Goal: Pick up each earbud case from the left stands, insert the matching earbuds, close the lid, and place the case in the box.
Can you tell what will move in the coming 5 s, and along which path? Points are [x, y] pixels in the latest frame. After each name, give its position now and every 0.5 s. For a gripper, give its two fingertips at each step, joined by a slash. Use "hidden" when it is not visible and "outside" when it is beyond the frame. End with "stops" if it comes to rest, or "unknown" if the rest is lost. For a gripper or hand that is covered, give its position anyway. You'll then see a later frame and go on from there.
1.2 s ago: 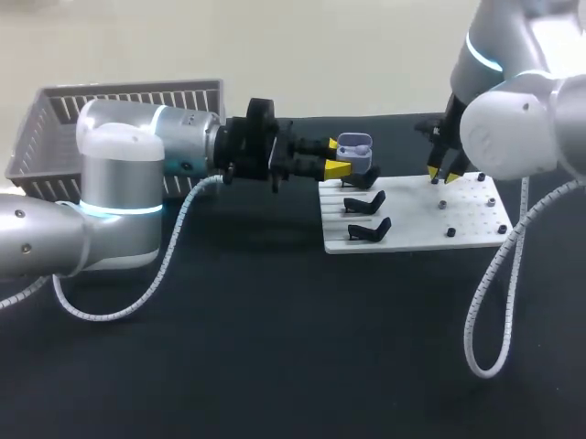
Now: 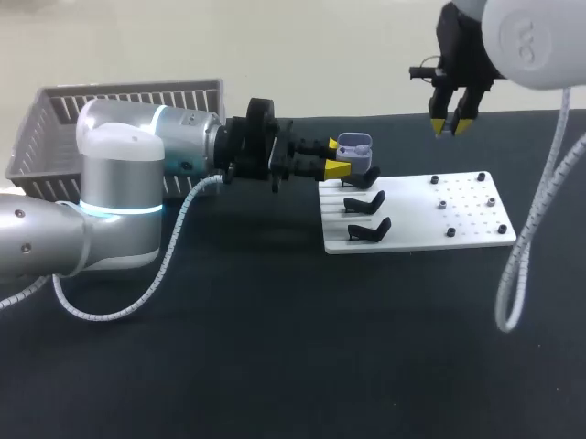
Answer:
lavender earbud: [443, 129] [439, 120] [402, 104] [384, 116] [366, 127] [348, 139] [348, 142] [349, 145] stops
robot's right gripper: [441, 130]/[453, 130] [437, 122]/[449, 121] [397, 107]/[409, 106] [357, 118]/[369, 115] [343, 133]/[354, 129] [343, 140]/[353, 136] [346, 143]/[356, 139] [345, 145]/[356, 142] [345, 150]/[355, 146] [341, 117]/[385, 107] [357, 118]/[414, 116]

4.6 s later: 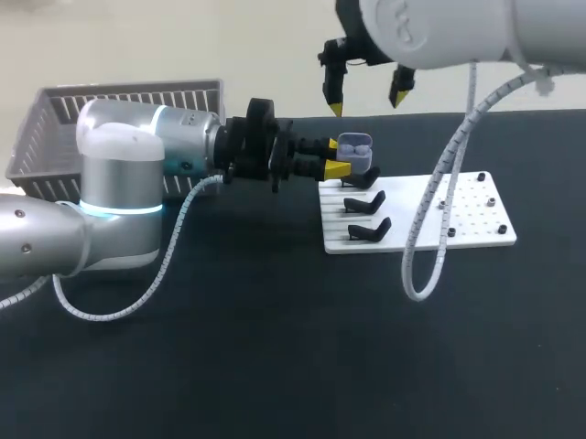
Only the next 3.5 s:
lavender earbud case: [354, 154] [354, 154] [354, 154] [354, 157] [354, 157] [329, 136] [251, 98] [162, 88]
robot's left gripper: [351, 156]/[350, 169] [351, 156]/[350, 169] [351, 156]/[350, 169] [352, 156]/[350, 169] [351, 156]/[350, 169] [325, 136]/[325, 148] [242, 94]/[247, 108] [149, 88]/[158, 102]
robot's right gripper: [342, 113]/[395, 105] [358, 120]/[415, 119] [359, 133]/[414, 132] [353, 142]/[410, 139] [354, 105]/[414, 95] [353, 109]/[413, 93] [357, 113]/[417, 98] [358, 114]/[418, 98]

